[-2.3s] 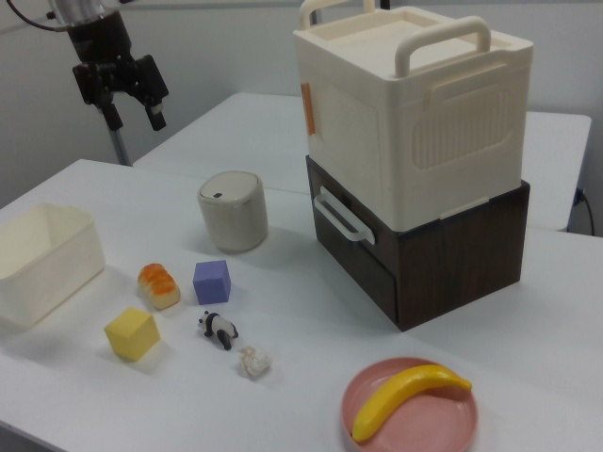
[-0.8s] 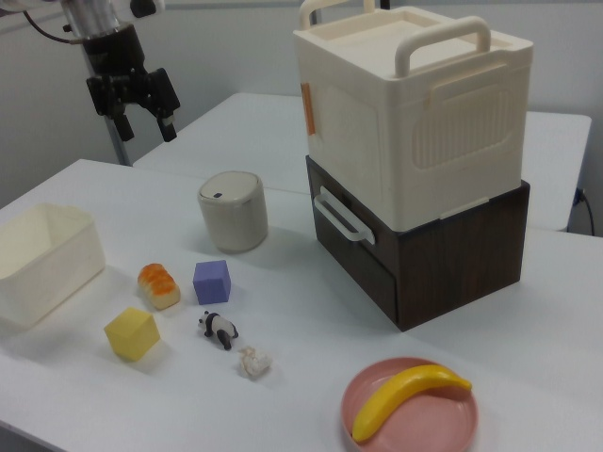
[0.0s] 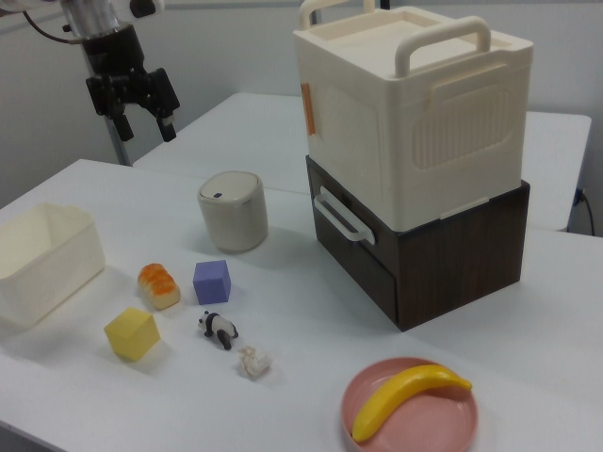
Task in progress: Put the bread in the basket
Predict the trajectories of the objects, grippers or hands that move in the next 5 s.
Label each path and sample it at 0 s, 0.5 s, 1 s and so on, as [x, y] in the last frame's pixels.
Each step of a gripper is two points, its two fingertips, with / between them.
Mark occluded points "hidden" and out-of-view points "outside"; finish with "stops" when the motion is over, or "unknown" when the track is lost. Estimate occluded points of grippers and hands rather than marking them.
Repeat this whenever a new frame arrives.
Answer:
gripper: [170, 140]/[131, 140] [170, 143]/[132, 143] [174, 145]/[132, 147] [175, 152]/[132, 154] [188, 189]/[147, 193] [181, 229]/[140, 240] [185, 241]/[143, 264] [181, 246]/[141, 271] [162, 257]/[124, 281] [167, 258]/[129, 280] [174, 259]/[135, 279]

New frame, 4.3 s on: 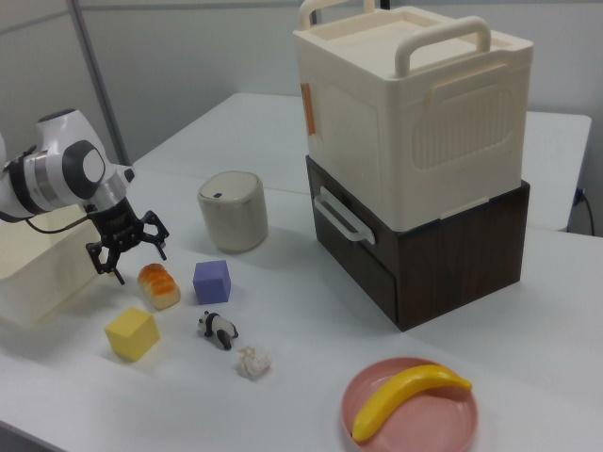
bread roll: [159, 286] [159, 286] [159, 286] [158, 284] [157, 281] [141, 260] [98, 206] [61, 203] [26, 219] [0, 232] hidden
gripper: [162, 260]/[125, 282] [173, 257]/[134, 278] [174, 270]/[135, 289] [173, 278]/[139, 295] [161, 288]/[151, 292] [157, 246]/[151, 249] [107, 190]/[101, 192] [66, 197]/[60, 198] outside [4, 231]/outside [16, 220]/outside

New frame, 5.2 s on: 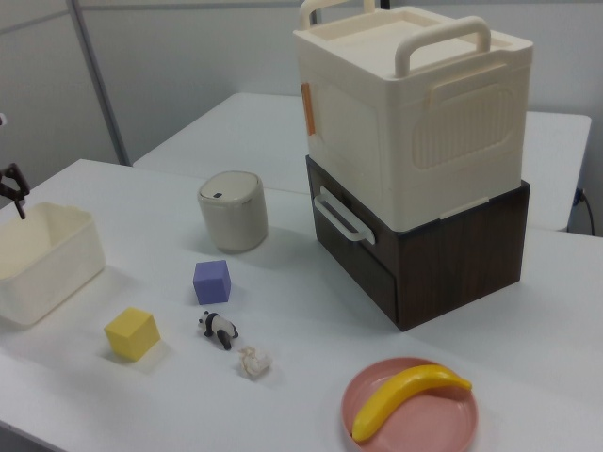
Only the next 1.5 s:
gripper: [21, 218]/outside [110, 191]/[65, 200] [189, 168]/[147, 172] [210, 170]/[169, 172]

